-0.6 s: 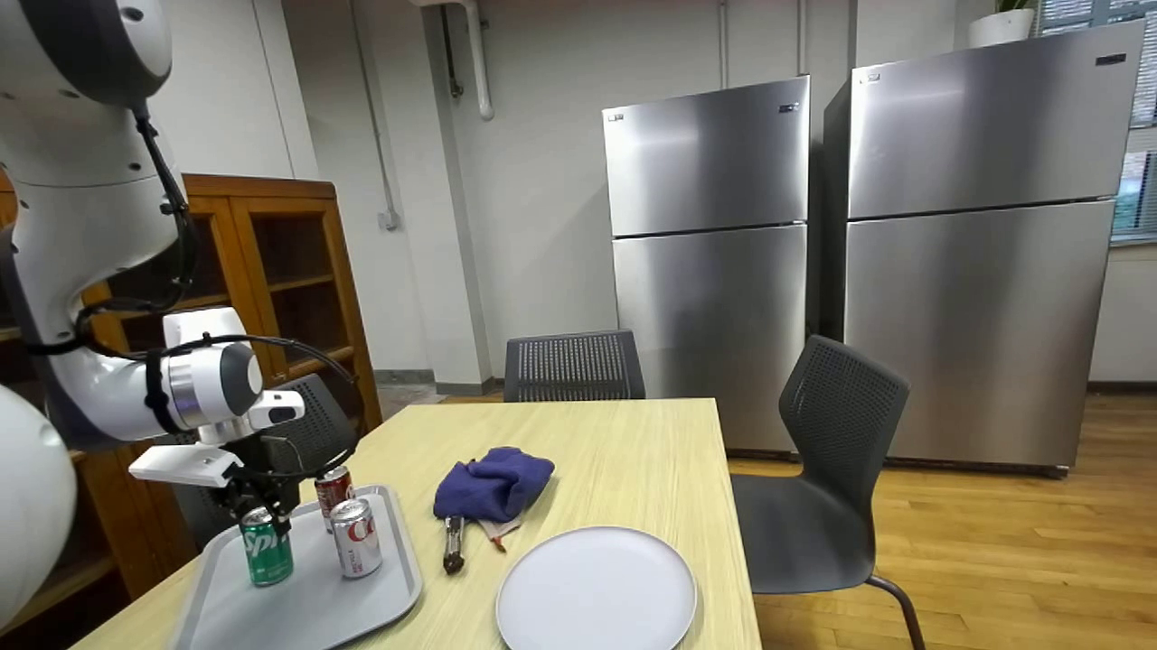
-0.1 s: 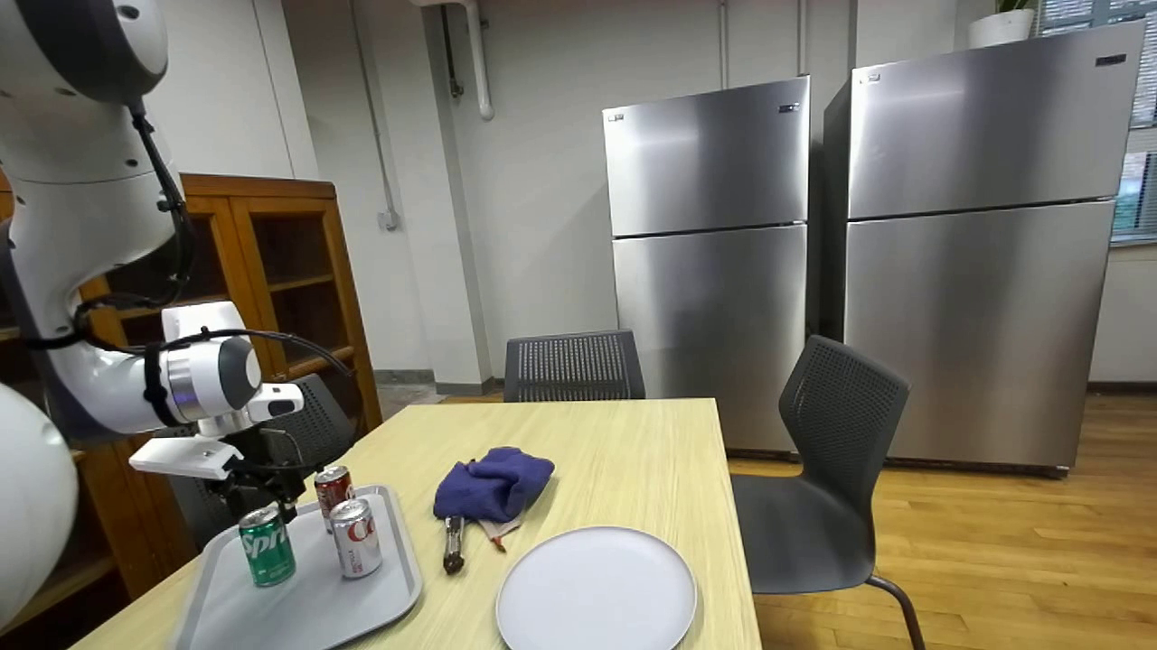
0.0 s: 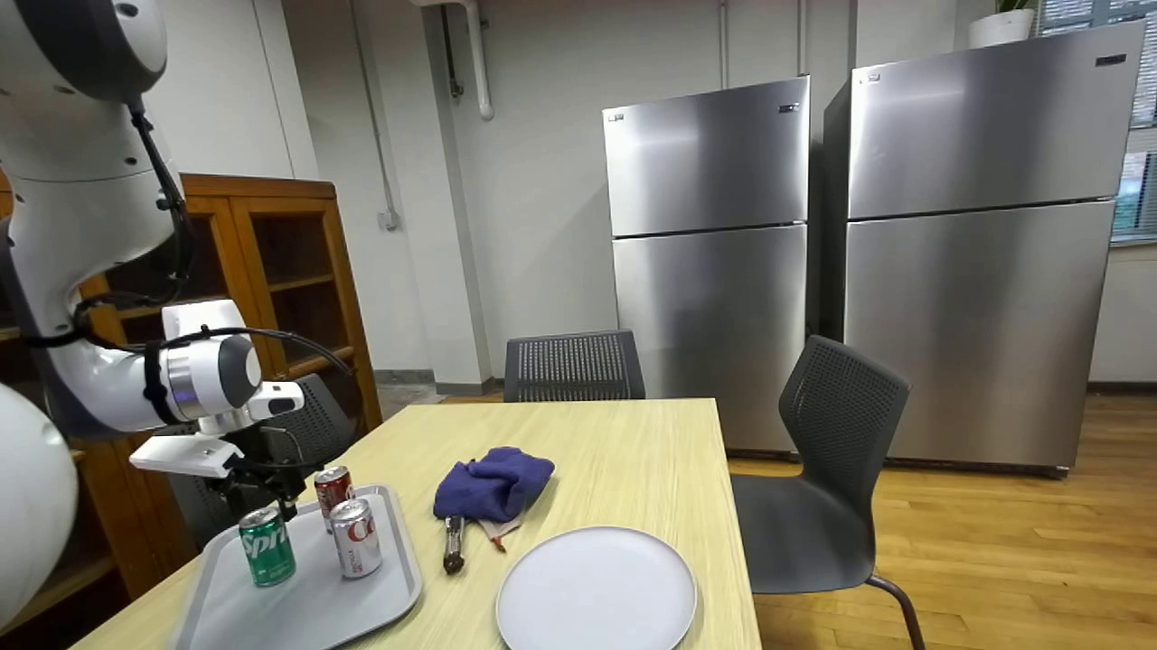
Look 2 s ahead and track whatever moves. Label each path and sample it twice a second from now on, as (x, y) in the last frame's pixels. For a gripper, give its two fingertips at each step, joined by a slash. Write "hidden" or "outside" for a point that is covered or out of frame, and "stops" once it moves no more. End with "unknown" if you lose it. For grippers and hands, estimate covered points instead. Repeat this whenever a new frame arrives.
gripper: (292, 513)/(242, 510) (316, 482)/(268, 478) (369, 451)/(322, 451) (428, 445)/(383, 443) (428, 445)/(382, 443)

